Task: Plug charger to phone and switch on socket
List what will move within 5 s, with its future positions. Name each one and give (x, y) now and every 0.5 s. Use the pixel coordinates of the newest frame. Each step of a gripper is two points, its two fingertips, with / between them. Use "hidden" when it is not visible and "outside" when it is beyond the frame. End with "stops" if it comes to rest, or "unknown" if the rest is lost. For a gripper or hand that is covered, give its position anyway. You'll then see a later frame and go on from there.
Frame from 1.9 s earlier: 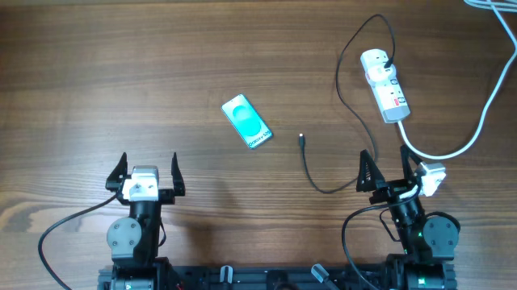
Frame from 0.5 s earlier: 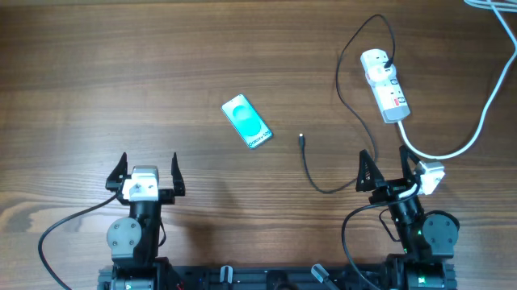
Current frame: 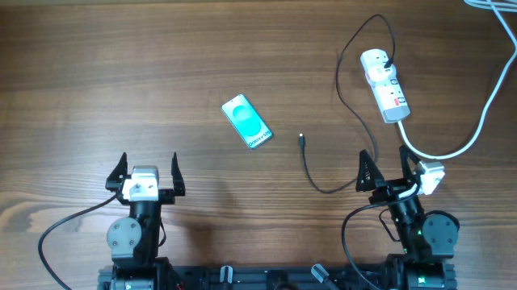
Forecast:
robot's left gripper: (127, 154)/(172, 154) (127, 154)/(172, 154) (127, 154)/(172, 154) (127, 154)/(172, 154) (127, 154)/(172, 154) (127, 154)/(172, 154) (127, 154)/(172, 154) (127, 154)/(172, 154) (126, 152)/(172, 152) (110, 139)/(165, 157) (90, 74)/(143, 64)

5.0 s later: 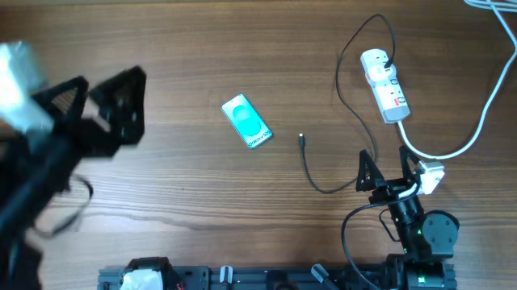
robot's left gripper: (90, 74)/(143, 64) (136, 80)/(177, 56) (160, 90)/(160, 90) (195, 96)/(196, 96) (225, 100)/(233, 98) (213, 107)/(257, 94) (219, 128)/(257, 115) (221, 144)/(255, 128) (246, 137)/(254, 134) (265, 117)/(265, 117) (264, 111)/(264, 111)

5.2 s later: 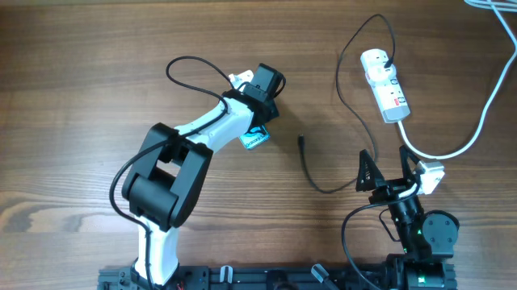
phone with turquoise screen: (246, 122) (240, 123) (230, 128) (221, 133) (212, 135) (206, 137) (206, 137) (206, 137) (206, 137) (207, 138) (219, 140)
robot's left gripper: (260, 111)/(260, 111) (253, 110)/(253, 110) (243, 120)/(243, 119) (237, 132)/(237, 131) (223, 126)/(247, 106) (217, 109)/(247, 89) (176, 117)/(204, 94) (182, 138)/(211, 117) (192, 152)/(222, 133) (207, 158)/(231, 144) (222, 174)/(254, 162)

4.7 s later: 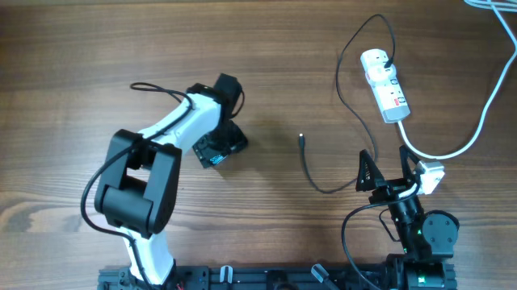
phone with turquoise screen: (208, 139) (226, 140) (211, 135) (201, 132) (200, 129) (200, 127) (203, 127) (205, 128) (209, 136) (234, 148) (241, 149)
robot's left gripper: (214, 166)/(239, 153) (223, 173)/(258, 160) (207, 162)/(238, 144) (196, 168)/(229, 153) (188, 150)/(221, 136) (187, 134)/(219, 121) (193, 137)/(225, 126) (195, 138)/(221, 126) (202, 146)/(222, 136) (227, 158)/(249, 152) (229, 155)/(260, 146)

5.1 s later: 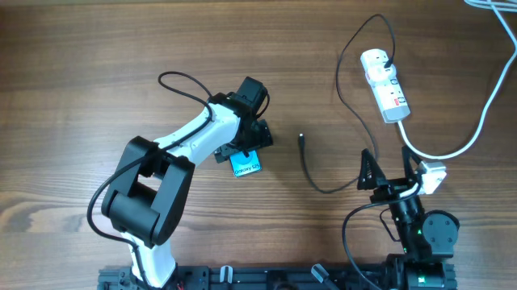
robot's left gripper: (229, 155)/(263, 144) (228, 152)/(262, 140) (223, 149)/(254, 136) (228, 148)/(256, 139) (229, 146)/(257, 138) (219, 146)/(247, 137) (229, 143)/(258, 135) (233, 142)/(257, 136) (207, 134)/(237, 126) (226, 143)/(261, 138) (234, 144)/(263, 142)
robot's right gripper: (366, 150)/(403, 147) (365, 150)/(395, 147) (348, 137)/(377, 133) (308, 146)/(332, 147) (247, 152)/(275, 145) (241, 153)/(267, 141) (259, 150)/(283, 141) (260, 153)/(285, 147) (260, 152)/(285, 146) (279, 134)/(304, 134) (281, 135)/(307, 136)

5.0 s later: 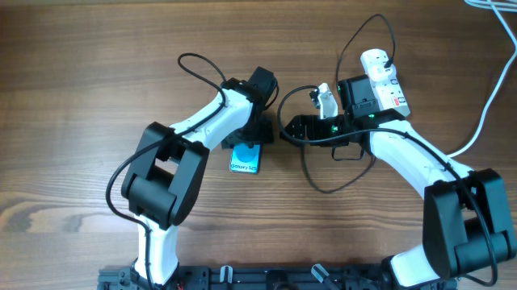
phone with turquoise screen: (247, 146) (242, 140) (240, 141) (240, 142) (241, 142) (244, 144) (246, 144) (246, 143) (251, 133) (255, 123) (258, 113)
robot's left gripper: (234, 144)/(263, 142) (224, 134)/(255, 130) (226, 140)/(255, 136) (228, 140)/(254, 136) (232, 140)/(256, 134) (237, 142)/(261, 135) (238, 143)/(262, 135) (236, 144)/(268, 133) (250, 133)/(271, 120) (263, 107)/(269, 102) (267, 100)/(267, 100)
robot's right gripper: (281, 135)/(307, 136) (282, 135)/(308, 136) (282, 137)/(309, 138) (276, 143)/(303, 143) (257, 154)/(283, 151) (237, 158)/(261, 155) (246, 151)/(255, 151) (250, 149)/(250, 149) (254, 139)/(255, 139) (253, 130)/(253, 131) (257, 127)/(257, 128)

